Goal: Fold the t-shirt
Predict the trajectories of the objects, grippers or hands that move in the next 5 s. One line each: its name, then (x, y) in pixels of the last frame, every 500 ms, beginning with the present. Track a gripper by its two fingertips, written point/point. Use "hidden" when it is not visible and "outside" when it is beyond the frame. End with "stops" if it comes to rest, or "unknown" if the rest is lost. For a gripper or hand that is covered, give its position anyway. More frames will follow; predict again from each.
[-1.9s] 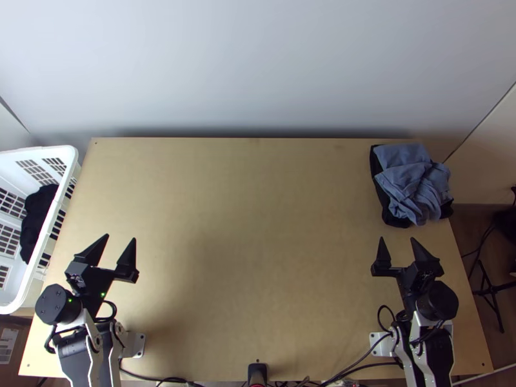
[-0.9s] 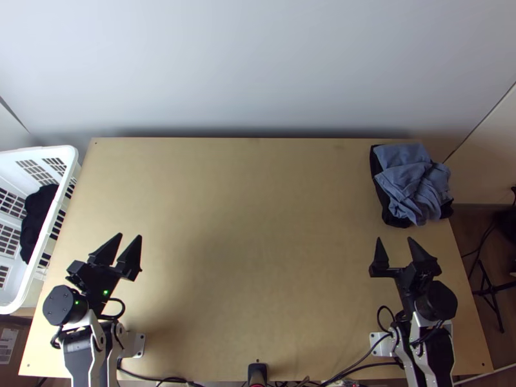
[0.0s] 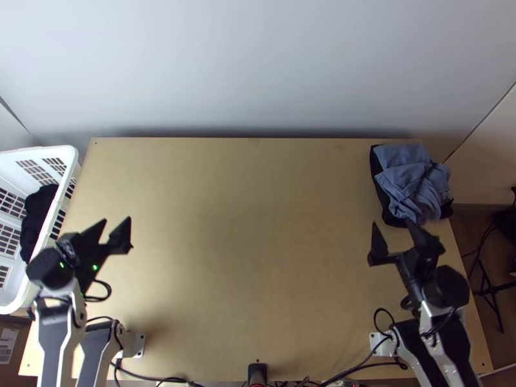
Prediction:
robot's left gripper: (106, 219)/(132, 217) (95, 186)/(121, 180) (106, 138)/(133, 133) (100, 130)/(126, 123) (52, 158)/(78, 148) (14, 177)/(37, 164) (18, 186)/(39, 173) (25, 202)/(45, 190) (34, 209)/(54, 199) (41, 201)/(54, 194) (41, 192)/(41, 192)
robot's right gripper: (370, 221)/(405, 215) (372, 167)/(411, 162) (365, 121)/(400, 119) (334, 124)/(367, 120) (291, 145)/(322, 135) (286, 157)/(316, 146) (286, 163)/(316, 152) (288, 167)/(318, 156) (290, 171)/(320, 159) stops

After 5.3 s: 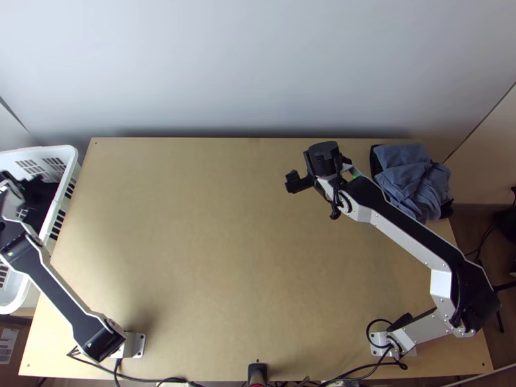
black printed t-shirt: (37, 213) (36, 195) (40, 185) (68, 175) (125, 180) (181, 192) (227, 204) (232, 209) (236, 214) stops
robot's left gripper: (27, 182)/(27, 181) (21, 149)/(21, 149) (40, 120)/(40, 120) (124, 121)/(124, 121) (232, 149)/(232, 149) (311, 174)/(311, 174) (354, 205)/(354, 205) (335, 195)/(358, 216) (266, 169)/(292, 184) (209, 172)/(236, 182) (186, 184)/(213, 193)
robot's right gripper: (291, 171)/(320, 159) (291, 164)/(321, 152) (296, 162)/(326, 150) (309, 174)/(339, 168) (341, 187)/(370, 189) (371, 188)/(399, 196) (380, 191)/(407, 201) (388, 190)/(414, 202) (363, 193)/(391, 200) (334, 230)/(362, 226) (328, 251)/(353, 239)

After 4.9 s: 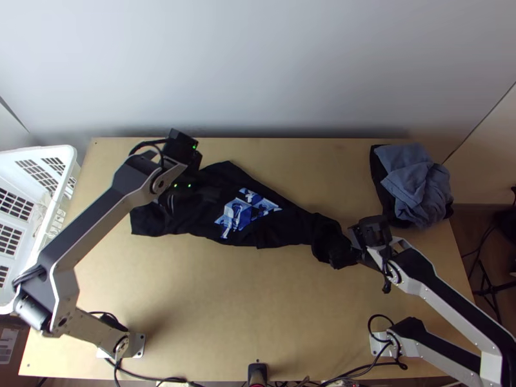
black printed t-shirt: (236, 214) (236, 213) (237, 207) (245, 192) (252, 192) (253, 192) (257, 192) (260, 191) (264, 165) (271, 187) (254, 217)
robot's left gripper: (189, 183)/(216, 192) (176, 191)/(205, 198) (158, 204)/(187, 209) (147, 229)/(175, 236) (168, 229)/(189, 249) (186, 216)/(201, 239) (190, 223)/(191, 224) (178, 185)/(178, 185) (113, 127)/(113, 127) (80, 159)/(80, 159) (142, 205)/(142, 205)
robot's right gripper: (329, 251)/(355, 240) (336, 240)/(344, 236) (340, 201)/(340, 201) (355, 139)/(355, 139) (350, 135)/(350, 135) (351, 137)/(351, 137) (354, 135)/(354, 135) (364, 130)/(364, 130) (443, 83)/(443, 83) (486, 102)/(486, 102) (389, 145)/(389, 145)

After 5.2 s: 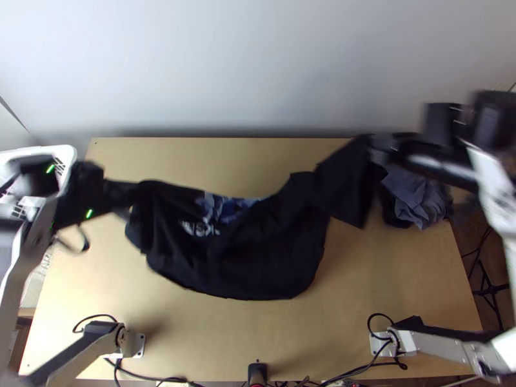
black printed t-shirt: (247, 229) (225, 212) (225, 213) (225, 213) (226, 214) (226, 213) (225, 212) (224, 210) (222, 197) (218, 166) (229, 179)
robot's left gripper: (150, 184)/(150, 184) (151, 163)/(151, 163) (142, 163)/(159, 156) (158, 161)/(181, 162) (229, 229)/(248, 248) (272, 258)/(285, 285) (288, 256)/(294, 284) (281, 248)/(281, 249) (236, 175)/(236, 175) (119, 108)/(119, 108) (42, 83)/(42, 83)
robot's right gripper: (353, 136)/(353, 136) (324, 150)/(324, 150) (325, 160)/(325, 160) (331, 168)/(332, 168) (335, 173)/(335, 173) (339, 172)/(339, 172) (343, 170)/(343, 170) (344, 167)/(344, 167) (354, 160)/(354, 160) (382, 128)/(382, 128) (463, 60)/(463, 60)

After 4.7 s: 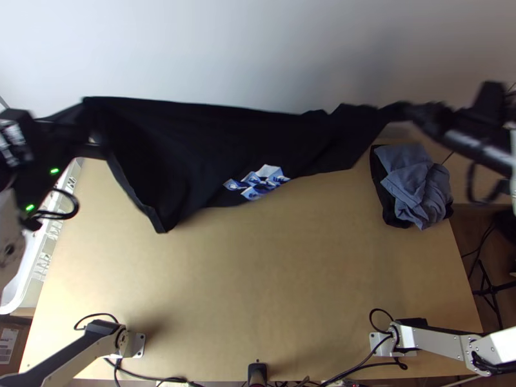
black printed t-shirt: (216, 154) (237, 196) (258, 237) (256, 242) (240, 223) (235, 195) (237, 186) (238, 193) (237, 201) (237, 205) (237, 206)
robot's left gripper: (92, 100)/(92, 100) outside outside (1, 144)/(1, 144) (121, 136)/(121, 136) (136, 112)/(136, 112) (145, 111)/(145, 111) (155, 128)/(155, 128) (154, 145)/(154, 145) (155, 160)/(155, 160) (137, 170)/(158, 177)
robot's right gripper: (399, 107)/(399, 107) outside outside (511, 124)/(511, 124) (372, 126)/(372, 126) (342, 105)/(342, 105) (331, 101)/(331, 101) (326, 124)/(326, 124) (317, 167)/(317, 167) (313, 198)/(313, 198) (311, 195)/(335, 193)

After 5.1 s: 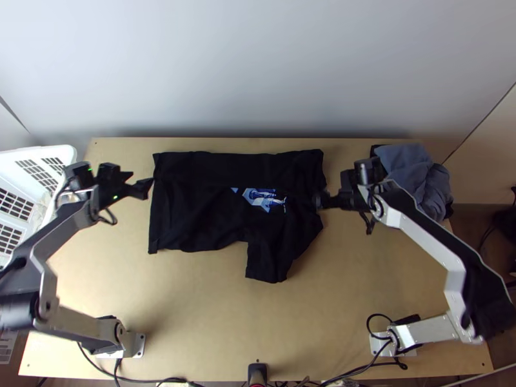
black printed t-shirt: (237, 206) (237, 206) (237, 206) (237, 206) (237, 206) (237, 205) (237, 205) (239, 202) (241, 199) (241, 193) (241, 185)
robot's left gripper: (132, 174)/(154, 181) (129, 202)/(150, 213) (148, 240)/(165, 258) (149, 238)/(167, 254) (153, 234)/(163, 242) (158, 227)/(158, 227) (165, 232)/(168, 234) (159, 247)/(164, 250) (153, 228)/(153, 228) (140, 184)/(140, 184) (151, 150)/(151, 150)
robot's right gripper: (310, 201)/(334, 199) (293, 249)/(315, 239) (289, 285)/(308, 270) (276, 285)/(295, 271) (268, 287)/(287, 275) (276, 277)/(276, 276) (277, 274)/(277, 274) (277, 273)/(277, 272) (282, 263)/(283, 262) (301, 199)/(301, 199) (305, 161)/(306, 161)

